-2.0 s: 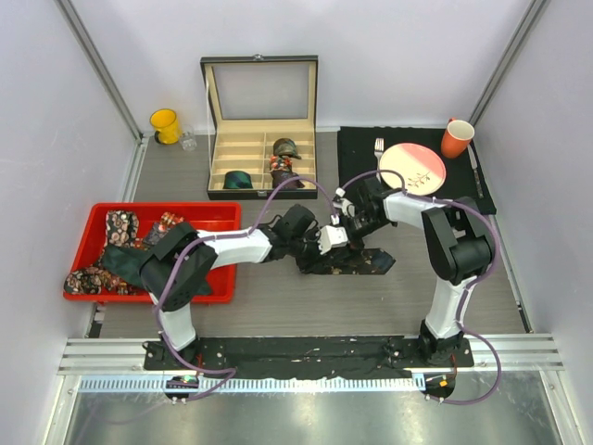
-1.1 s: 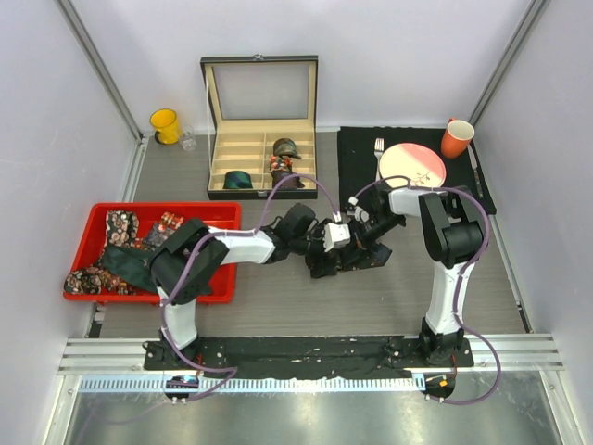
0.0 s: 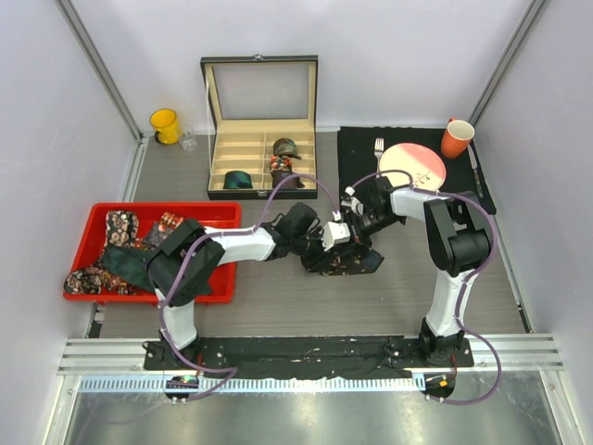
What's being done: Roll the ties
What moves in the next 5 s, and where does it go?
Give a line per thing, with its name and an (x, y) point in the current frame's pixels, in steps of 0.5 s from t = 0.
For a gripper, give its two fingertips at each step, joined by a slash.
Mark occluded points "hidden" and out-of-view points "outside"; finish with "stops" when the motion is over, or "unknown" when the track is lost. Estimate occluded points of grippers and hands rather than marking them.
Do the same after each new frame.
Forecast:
dark floral tie: (347, 261) (346, 265) (344, 265) (337, 265) stops
robot's right gripper: (334, 257)/(334, 257) (343, 264)/(344, 264) (338, 265)/(338, 265) (333, 246)/(344, 249) (329, 260)/(332, 261) (340, 266)/(340, 266) (341, 267)/(342, 267) (348, 256)/(358, 260) (342, 257)/(353, 267) (335, 254)/(344, 263) (338, 259)/(343, 263)

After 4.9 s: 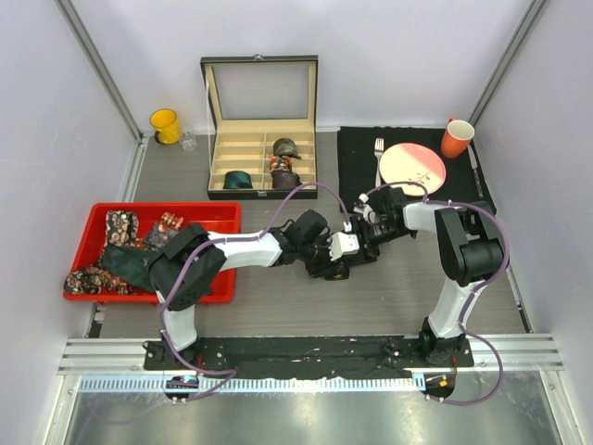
dark floral tie: (336, 266) (335, 266) (334, 267) (329, 264) (325, 260) (324, 226) (322, 192) (309, 181) (300, 182) (295, 185) (292, 188)
robot's left gripper: (328, 262)/(331, 273) (328, 262)/(331, 273) (314, 252)/(323, 281) (314, 243)/(322, 275) (318, 254)/(323, 276) (309, 245)/(319, 275) (254, 174)/(273, 185) (278, 196)/(288, 190) (292, 194)/(300, 186) (295, 193)/(304, 184) (298, 189)/(304, 181)
robot's right gripper: (336, 259)/(345, 265) (338, 261)/(340, 262) (339, 262)/(339, 263) (333, 258)/(333, 258) (327, 256)/(327, 256) (328, 247)/(328, 247) (339, 189)/(340, 189) (314, 177)/(314, 178) (310, 181)/(310, 181) (305, 182)/(305, 182) (303, 185)/(303, 185)

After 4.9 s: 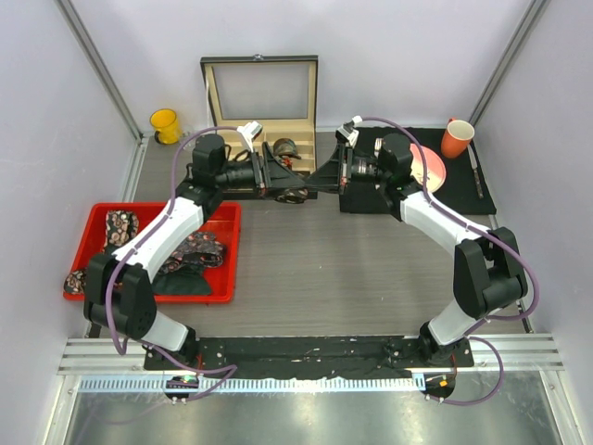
dark floral tie: (292, 188) (293, 188) (293, 189) (284, 180) (268, 163) (259, 158) (252, 156) (250, 158) (246, 159) (240, 161) (236, 163)
robot's left gripper: (298, 189)/(303, 182) (296, 192)/(301, 184) (296, 193)/(301, 186) (291, 199)/(298, 192) (265, 167)/(277, 163) (249, 158)/(264, 155) (250, 161)/(264, 157) (243, 165)/(258, 161) (238, 166)/(253, 163) (234, 169)/(250, 167) (229, 174)/(246, 172)
robot's right gripper: (303, 184)/(303, 185) (304, 184)/(304, 184) (304, 186)/(304, 186) (304, 190)/(306, 197) (329, 176)/(338, 188) (343, 194)/(359, 201) (345, 198)/(363, 204) (345, 200)/(364, 206) stops

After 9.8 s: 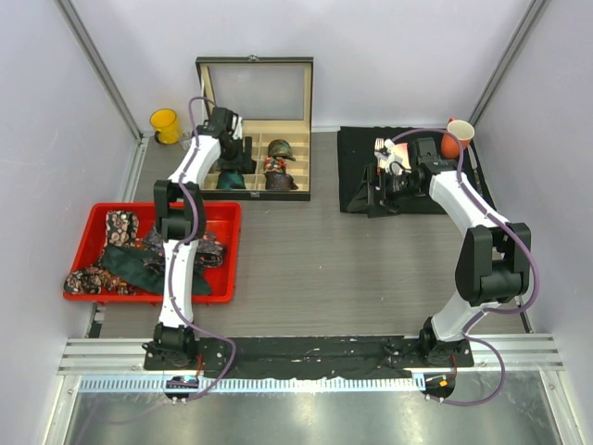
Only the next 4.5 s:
robot's left gripper: (232, 173)/(250, 172) (226, 171)/(251, 169) (224, 153)/(249, 153) (227, 147)/(230, 146) (230, 160)/(231, 159) (229, 171)/(229, 171) (223, 172)/(230, 170) (210, 162)/(226, 161) (188, 128)/(218, 132) (189, 197)/(220, 200)
robot's right gripper: (349, 208)/(368, 215) (350, 209)/(369, 215) (350, 208)/(368, 215) (349, 208)/(368, 214) (349, 208)/(368, 214) (350, 208)/(368, 214) (350, 206)/(368, 212) (350, 206)/(368, 212) (353, 196)/(372, 199) (369, 214)/(394, 215)

